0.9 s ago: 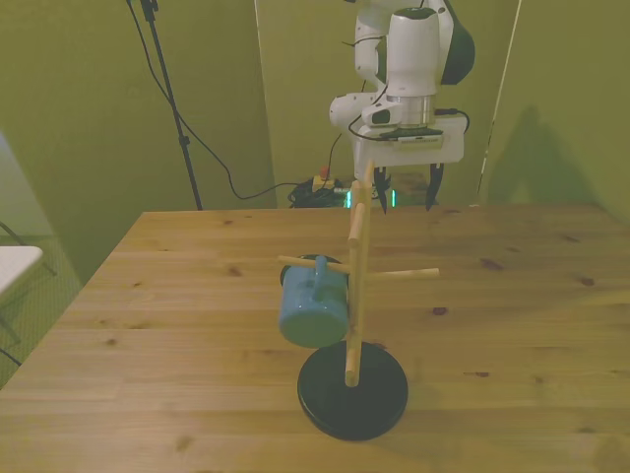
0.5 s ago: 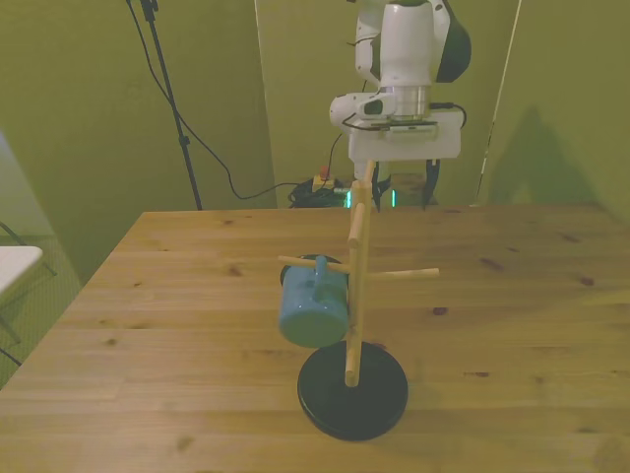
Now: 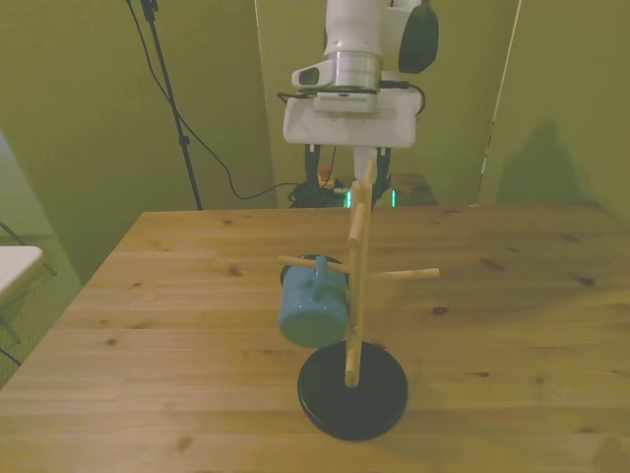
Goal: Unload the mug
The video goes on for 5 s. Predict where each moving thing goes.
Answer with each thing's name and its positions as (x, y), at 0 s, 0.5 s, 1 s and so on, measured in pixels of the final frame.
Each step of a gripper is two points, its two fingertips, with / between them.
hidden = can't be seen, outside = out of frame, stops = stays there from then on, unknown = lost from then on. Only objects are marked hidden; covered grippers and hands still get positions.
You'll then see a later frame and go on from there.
blue mug: (314, 301) (314, 301) (314, 301) (314, 300) (314, 297) (314, 294) (314, 298) (316, 292) (318, 284) (304, 272) (291, 259)
gripper: (322, 203)/(372, 207) (282, 213)/(333, 219) (252, 237)/(304, 246) (246, 262)/(301, 270) (252, 291)/(311, 298) (253, 298)/(313, 305) (265, 297)/(305, 301) (283, 291)/(296, 292) (290, 288)/(290, 288) (286, 276)/(286, 276) (254, 263)/(254, 263)

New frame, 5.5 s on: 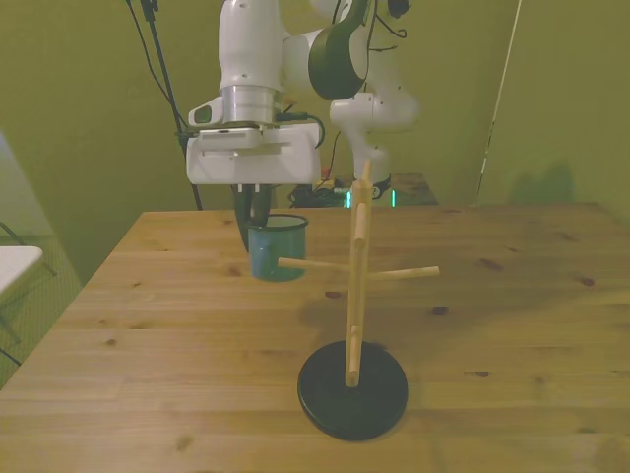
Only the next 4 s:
blue mug: (278, 247) (341, 244) (398, 256) (408, 265) (408, 273) (408, 281) stops
gripper: (252, 249)/(252, 249) (311, 241)/(311, 241) (379, 258)/(379, 258) (391, 276)/(391, 276) (387, 278)/(387, 278) (387, 279)/(387, 279) (387, 280)/(387, 280) (383, 280)/(388, 280) (373, 271)/(398, 272)

